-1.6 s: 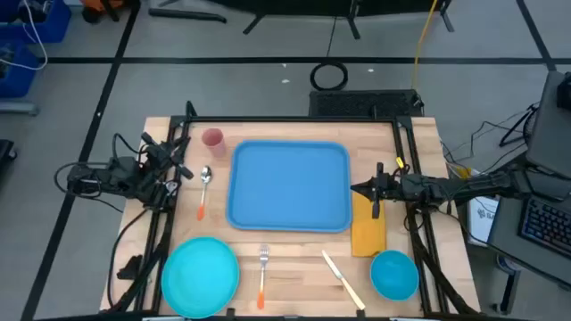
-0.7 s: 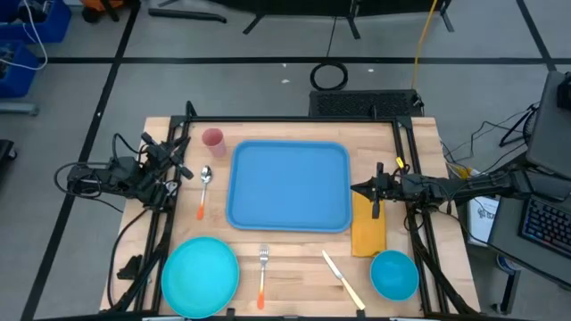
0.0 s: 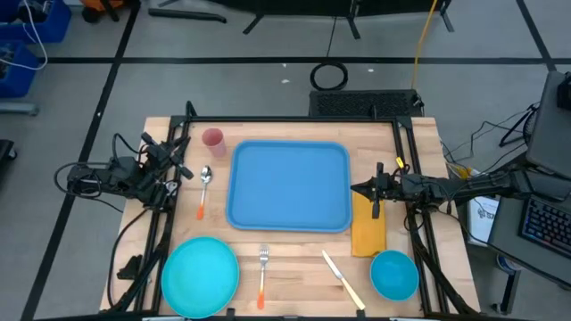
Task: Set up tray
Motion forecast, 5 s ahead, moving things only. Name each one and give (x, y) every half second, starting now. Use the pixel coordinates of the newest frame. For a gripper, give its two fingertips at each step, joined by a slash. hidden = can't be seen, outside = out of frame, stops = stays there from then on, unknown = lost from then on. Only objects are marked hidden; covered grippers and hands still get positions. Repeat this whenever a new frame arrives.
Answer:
robot's left gripper: (189, 135)/(192, 137) (189, 135)/(192, 137) (189, 135)/(192, 137) (189, 135)/(192, 137) (189, 135)/(192, 137) (200, 146)/(201, 148) (202, 149)/(202, 151) (206, 158)/(207, 160) (232, 194)/(233, 196) (231, 205)/(232, 214) (225, 221)/(226, 230)

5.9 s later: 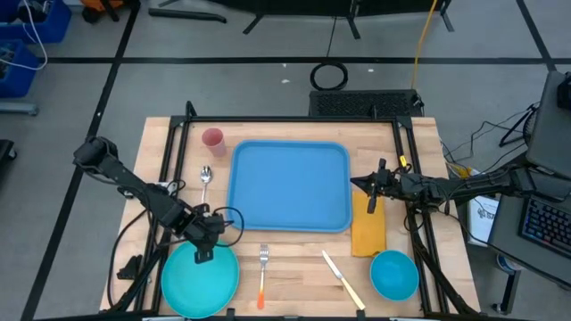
teal plate: (200, 277) (200, 277) (200, 279) (207, 282) (222, 284) (237, 271) (261, 239) (272, 210) (279, 193) (285, 186) (288, 185)
robot's left gripper: (214, 234)/(215, 243) (213, 234)/(214, 243) (219, 239)/(220, 248) (218, 247)/(218, 248) (220, 249)/(220, 249) (226, 242)/(226, 242) (238, 211)/(238, 211) (245, 190)/(245, 190) (251, 178)/(251, 178) (256, 174)/(256, 174) (263, 170)/(263, 170)

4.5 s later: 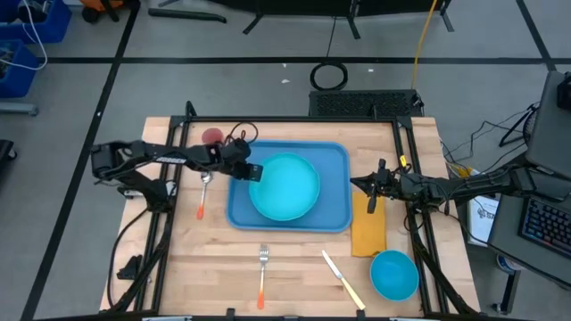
robot's left gripper: (256, 174)/(256, 174) (263, 170)/(263, 170) (260, 169)/(261, 169) (260, 168)/(261, 168) (259, 168)/(262, 169) (258, 165)/(264, 167) (260, 160)/(265, 165) (271, 178)/(275, 185) (272, 208)/(274, 217) (257, 221)/(256, 231) (251, 218)/(250, 228)
robot's right gripper: (351, 181)/(351, 181) (351, 181)/(351, 181) (351, 182)/(351, 182) (351, 182)/(351, 182) (351, 182)/(351, 182) (351, 182)/(351, 182) (350, 182)/(350, 182) (350, 183)/(350, 183) (348, 191)/(348, 191) (348, 204)/(348, 202) (348, 220)/(346, 212)

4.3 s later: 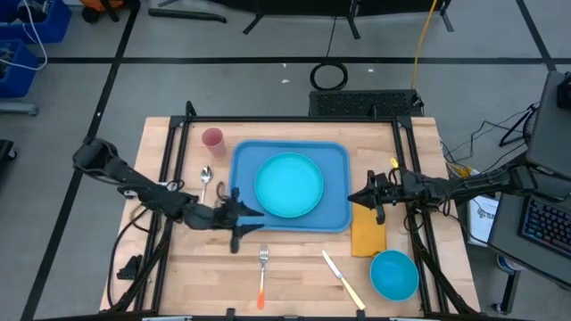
blue bowl: (394, 276) (394, 276) (394, 276) (394, 276) (394, 276) (394, 276) (394, 276) (394, 276) (395, 274) (396, 268) (394, 261)
robot's left gripper: (264, 216)/(265, 226) (252, 218)/(250, 228) stops
robot's right gripper: (348, 199)/(348, 199) (349, 214)/(347, 207) (351, 234)/(349, 225) (361, 252)/(360, 244) (369, 267)/(372, 261) (375, 275)/(379, 269) (370, 280)/(374, 275) (369, 280)/(372, 275) (370, 282)/(374, 276) (374, 281)/(374, 280) (379, 283)/(379, 282)

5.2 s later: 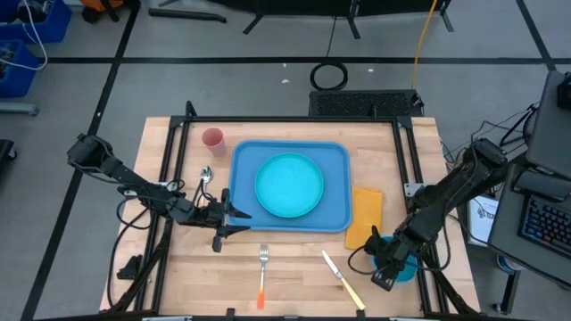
blue bowl: (393, 259) (392, 249) (391, 240) (381, 225) (360, 199) (339, 189) (316, 181) (301, 177) (296, 175) stops
robot's right gripper: (383, 279)/(383, 279) (383, 268)/(383, 268) (385, 263)/(385, 263) (374, 243)/(374, 243) (353, 219)/(353, 219) (335, 209)/(335, 209) (316, 201)/(316, 201) (307, 198)/(307, 198) (303, 192)/(303, 192) stops

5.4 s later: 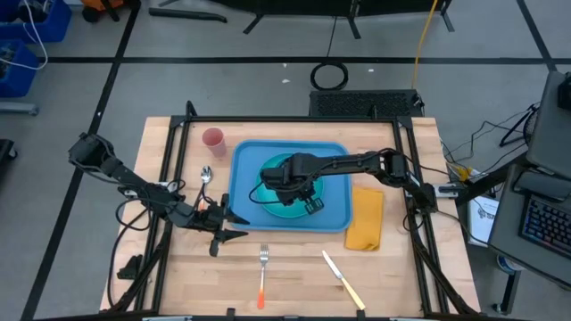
robot's left gripper: (250, 225)/(248, 234) (250, 225)/(248, 234) (250, 225)/(248, 234) (250, 225)/(248, 234) (250, 220)/(249, 229) (256, 201)/(257, 210) (252, 165)/(257, 172) (227, 137)/(234, 142) (217, 132)/(224, 136) stops
robot's right gripper: (304, 193)/(304, 193) (304, 197)/(303, 195) (304, 199)/(301, 192) (301, 195)/(297, 186) (291, 210)/(288, 199) (294, 228)/(290, 217) (309, 233)/(304, 222) (315, 240)/(310, 229) stops

